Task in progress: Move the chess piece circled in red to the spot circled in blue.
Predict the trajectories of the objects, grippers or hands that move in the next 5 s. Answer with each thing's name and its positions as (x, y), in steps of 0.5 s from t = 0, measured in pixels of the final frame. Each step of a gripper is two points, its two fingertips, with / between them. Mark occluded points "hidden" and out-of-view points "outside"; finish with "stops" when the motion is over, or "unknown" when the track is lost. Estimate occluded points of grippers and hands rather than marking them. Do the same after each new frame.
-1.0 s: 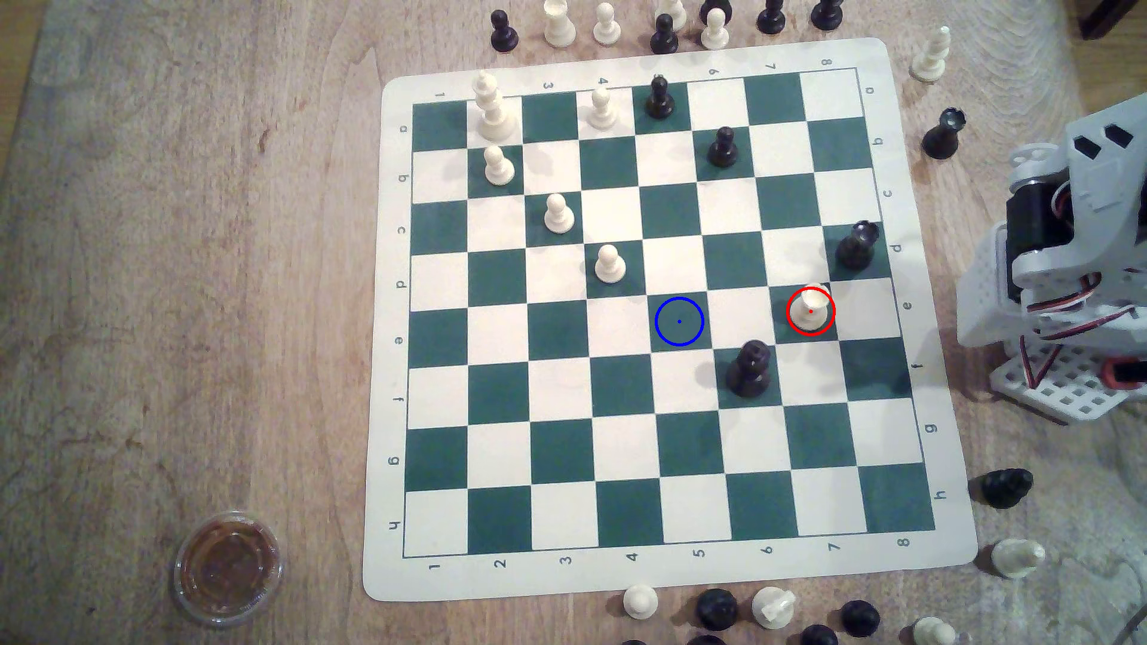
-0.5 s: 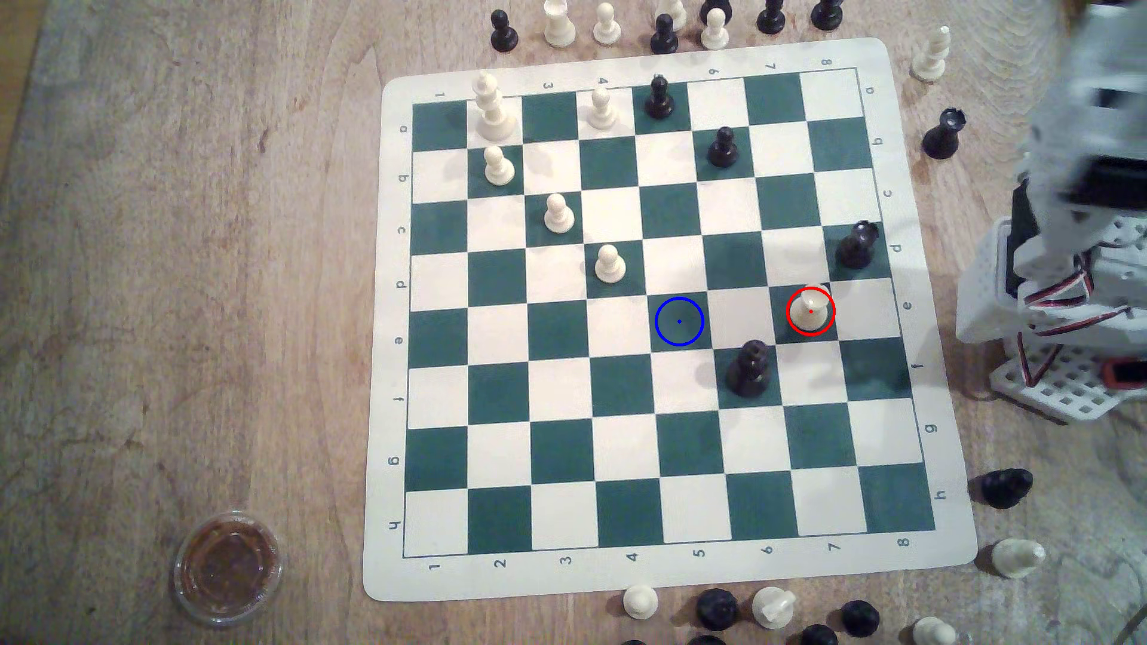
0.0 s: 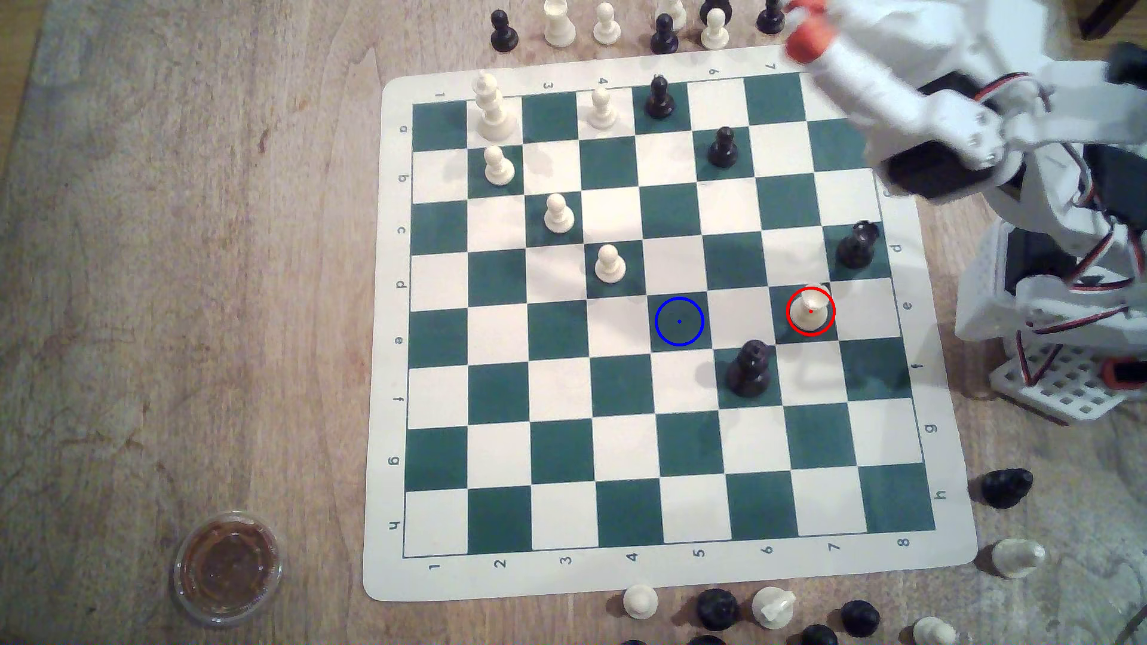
white chess piece: (810, 310) (810, 310) (810, 310) (810, 310) (810, 310) (810, 310) (810, 310) (810, 310) (826, 288) (743, 291) (694, 306)
gripper: (722, 61)/(722, 60) (769, 235)/(769, 234) (852, 285)/(851, 255) (871, 295)/(869, 258) (837, 287)/(845, 244) (825, 304)/(831, 265) (823, 315)/(826, 285) (823, 314)/(825, 300) (847, 297)/(848, 281) (746, 284)/(747, 269) (710, 326)/(709, 311)

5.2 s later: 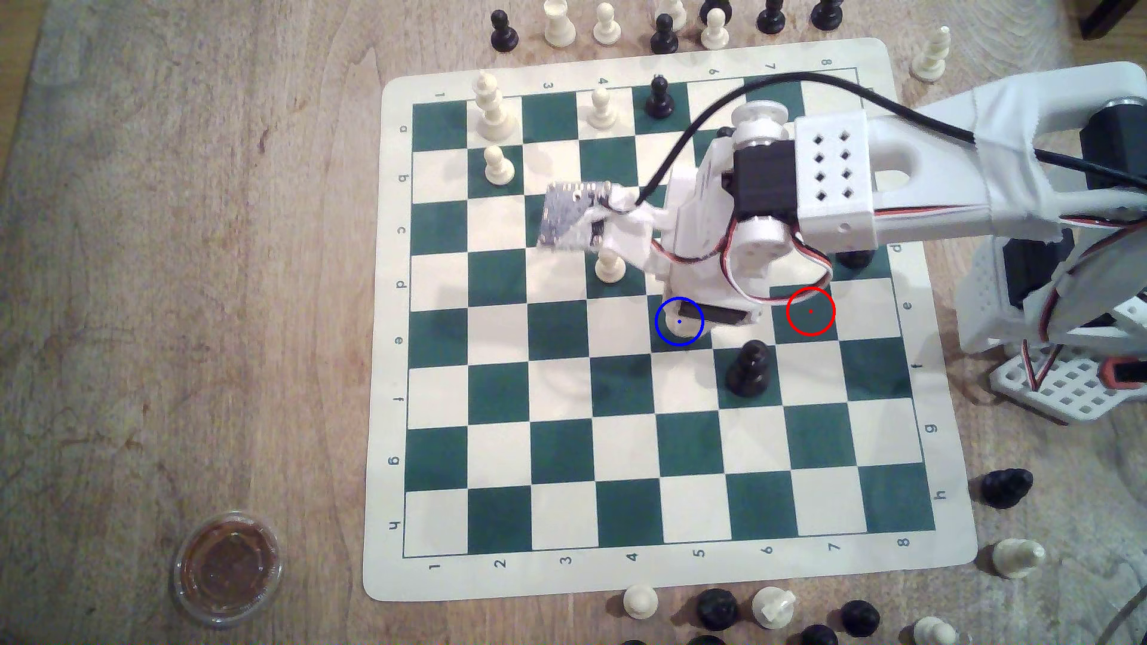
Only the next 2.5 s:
gripper: (701, 323)/(700, 309) (694, 327)/(693, 313) (690, 327)/(689, 313) (700, 323)/(699, 288) (726, 319)/(724, 275) (766, 332)/(759, 288)

